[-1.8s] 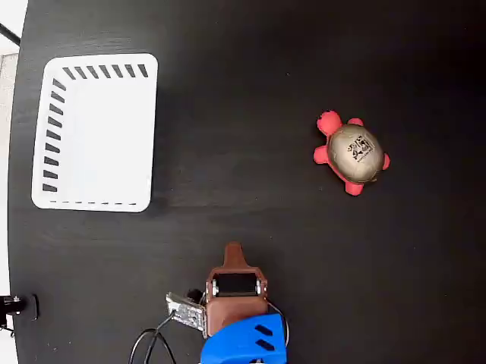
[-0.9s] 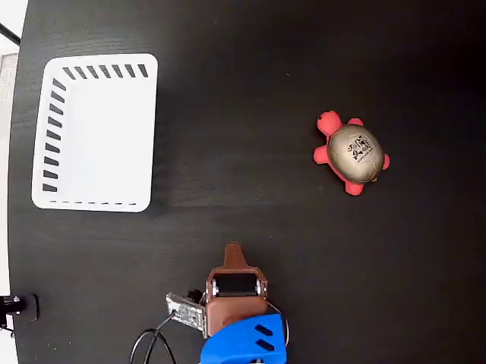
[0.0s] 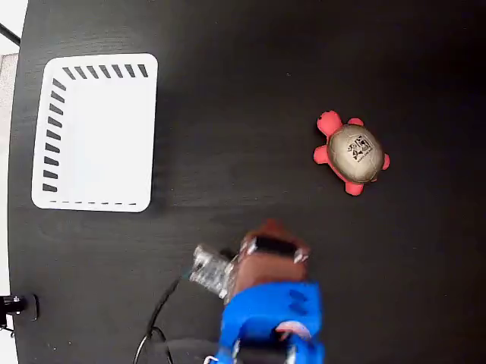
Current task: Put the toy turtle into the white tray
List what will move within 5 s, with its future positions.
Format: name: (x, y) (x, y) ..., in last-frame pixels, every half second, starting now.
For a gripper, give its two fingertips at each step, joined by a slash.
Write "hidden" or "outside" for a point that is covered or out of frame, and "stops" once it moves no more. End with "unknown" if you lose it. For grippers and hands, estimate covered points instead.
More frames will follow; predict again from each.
red toy turtle with gold shell: (352, 152) (352, 152) (352, 152) (352, 152) (352, 152) (352, 152) (354, 151) (352, 152) (349, 153) (340, 153) (226, 137)
brown gripper on blue arm: (273, 221)/(270, 226) (350, 199)/(344, 209) (383, 157)/(351, 193) (377, 146)/(344, 185) (372, 135)/(339, 177) (372, 131)/(339, 172) (368, 135)/(341, 169) (366, 135)/(339, 170) (364, 135)/(336, 171) (355, 133)/(327, 171) (236, 112)/(218, 159)

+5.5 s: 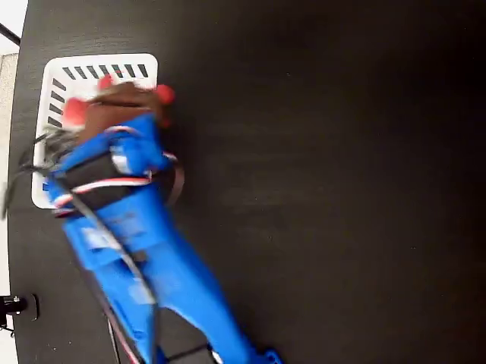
red toy turtle with gold shell: (121, 123) (104, 130) (88, 136) (95, 146) (107, 156) (107, 160) stops
brown gripper on blue arm: (125, 93)/(115, 147) (107, 101)/(99, 154) (88, 109)/(83, 160) (81, 102)/(79, 163) (84, 93)/(81, 161) (129, 100)/(125, 152) (197, 138)/(198, 160) (221, 194)/(222, 202) (221, 225)/(221, 230) (223, 240)/(223, 244) (226, 245)/(226, 249)

